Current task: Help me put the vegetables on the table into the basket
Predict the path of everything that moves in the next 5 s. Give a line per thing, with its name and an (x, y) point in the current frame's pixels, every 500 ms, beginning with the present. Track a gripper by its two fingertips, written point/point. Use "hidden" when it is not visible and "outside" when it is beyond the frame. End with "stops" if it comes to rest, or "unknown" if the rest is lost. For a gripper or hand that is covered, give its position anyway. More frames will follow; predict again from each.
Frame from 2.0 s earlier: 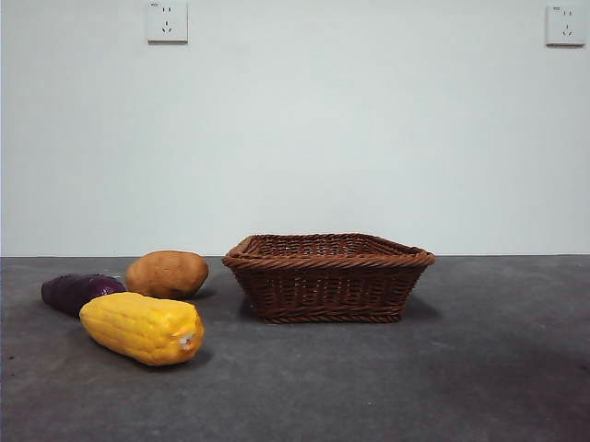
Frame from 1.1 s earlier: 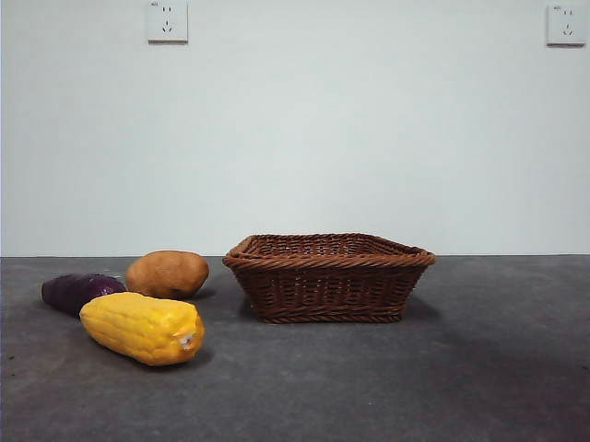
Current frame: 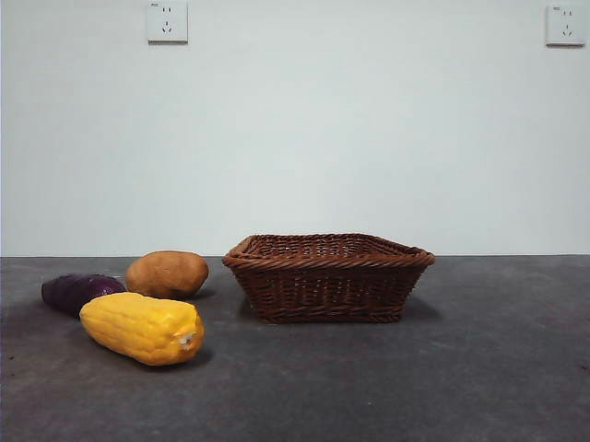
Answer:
brown wicker basket: (328, 277) (328, 277) (328, 277) (328, 277) (328, 277) (335, 277) (356, 192) (382, 65) (400, 21) (401, 15) (402, 15)
left gripper: outside outside outside outside outside outside outside (29, 269)/(136, 215) (36, 300)/(159, 260) (42, 329)/(172, 296) (98, 327)/(168, 303)
right gripper: outside outside outside (366, 164)/(431, 191) (362, 223)/(427, 245) (368, 253)/(394, 260) (387, 157)/(394, 158) outside outside outside outside

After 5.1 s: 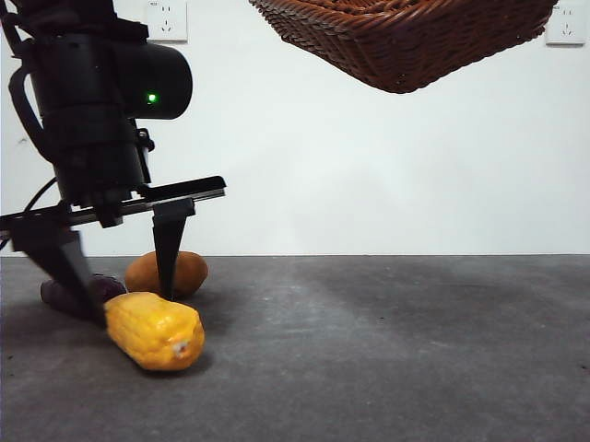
brown wicker basket: (402, 16) (425, 49) (398, 213) (312, 226) (324, 224) (372, 198) (406, 110) (438, 97) (445, 98) (446, 103) (447, 197)
yellow corn cob: (154, 331) (160, 269) (135, 50) (311, 134) (338, 207) (293, 205) (333, 117) (382, 108) (392, 111) (392, 115) (377, 204)
brown potato: (167, 274) (167, 274) (167, 274) (167, 274) (167, 274) (167, 274) (167, 274) (167, 274) (166, 274) (157, 267) (140, 105)
left gripper: (106, 327)/(168, 304) (134, 254)/(184, 243) (107, 43)/(157, 41) (280, 129)/(327, 99) (291, 191)/(354, 163) (178, 138)/(242, 105) (180, 205)/(182, 194) (164, 269)/(158, 259) (177, 291)/(172, 280) (178, 285)/(171, 272) (166, 114)/(148, 111)
right gripper: outside (458, 3)/(467, 3) (424, 150)/(434, 149) (360, 162)/(371, 161) (369, 163)/(379, 162) (409, 148)/(419, 147) (431, 63)/(442, 62) (468, 50)/(478, 49) (475, 50)/(485, 49) (477, 55)/(487, 54) (465, 146)/(475, 145)

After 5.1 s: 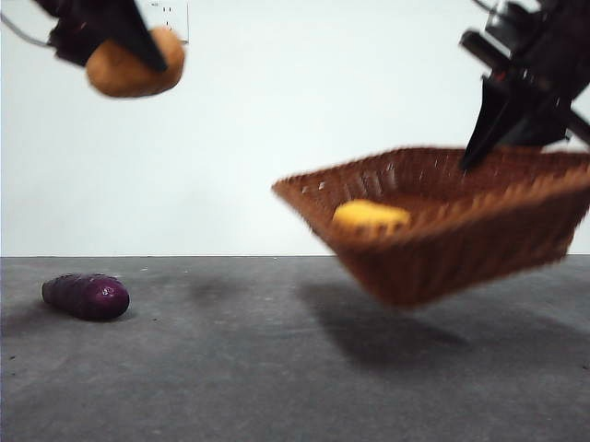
brown wicker basket: (447, 221) (350, 231) (328, 234) (334, 234) (367, 169) (401, 116) (412, 118) (414, 120) (420, 128) (395, 191) (348, 238)
yellow corn cob: (373, 227) (272, 228) (248, 229) (254, 229) (297, 169) (343, 120) (356, 124) (358, 126) (361, 134) (325, 196) (273, 242)
brown potato: (136, 63) (298, 95) (340, 192) (350, 213) (386, 150) (427, 94) (444, 97) (447, 99) (450, 106) (418, 171) (368, 221)
purple eggplant: (85, 296) (85, 296) (85, 296) (85, 296) (85, 296) (85, 296) (85, 296) (86, 297) (95, 262) (143, 133) (222, 104)
left gripper: (163, 70)/(143, 70) (326, 109)/(296, 111) (375, 209)/(333, 199) (256, 123)/(273, 103) (96, 122)/(176, 104) (39, 238)/(130, 229) (34, 289)/(126, 281) (44, 298)/(113, 286) (71, 259)/(113, 256) (125, 125)/(166, 131) (202, 99)/(245, 99)
right gripper: (462, 169)/(472, 168) (386, 182)/(397, 181) (369, 185)/(380, 183) (373, 183)/(384, 182) (398, 124)/(409, 124) (424, 75)/(434, 74) (432, 75)/(442, 74) (432, 76)/(442, 75) (436, 85)/(446, 84) (416, 143)/(427, 142) (382, 185)/(393, 184)

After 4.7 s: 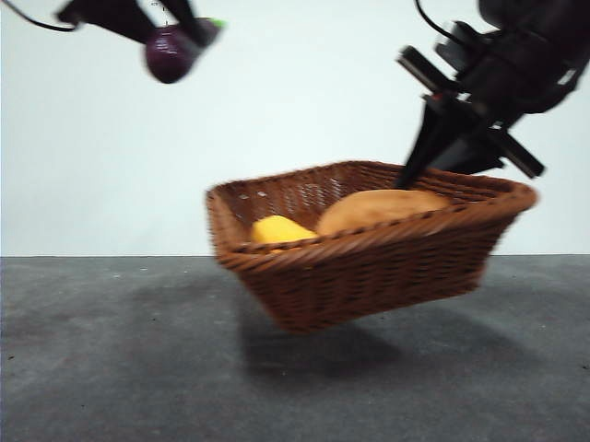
brown wicker basket: (367, 242) (332, 235) (326, 237) (330, 234) (405, 161) (485, 203) (496, 274) (499, 289) stops
yellow corn cob: (289, 246) (258, 238) (250, 240) (252, 237) (333, 168) (425, 214) (442, 274) (444, 292) stops
brown potato: (384, 224) (353, 218) (349, 220) (353, 216) (422, 141) (514, 182) (536, 257) (541, 278) stops
purple eggplant: (181, 49) (259, 153) (292, 206) (293, 206) (364, 145) (452, 190) (465, 257) (468, 272) stops
left gripper: (159, 43)/(205, 45) (240, 148)/(280, 147) (259, 206)/(310, 195) outside outside outside outside outside outside outside outside
right gripper: (395, 190)/(406, 188) (370, 182)/(381, 181) (364, 182)/(376, 181) (367, 178)/(378, 177) (436, 115)/(446, 114) (512, 159)/(521, 159) (531, 236)/(540, 237) (539, 257)/(550, 259) (533, 239)/(576, 255) outside outside

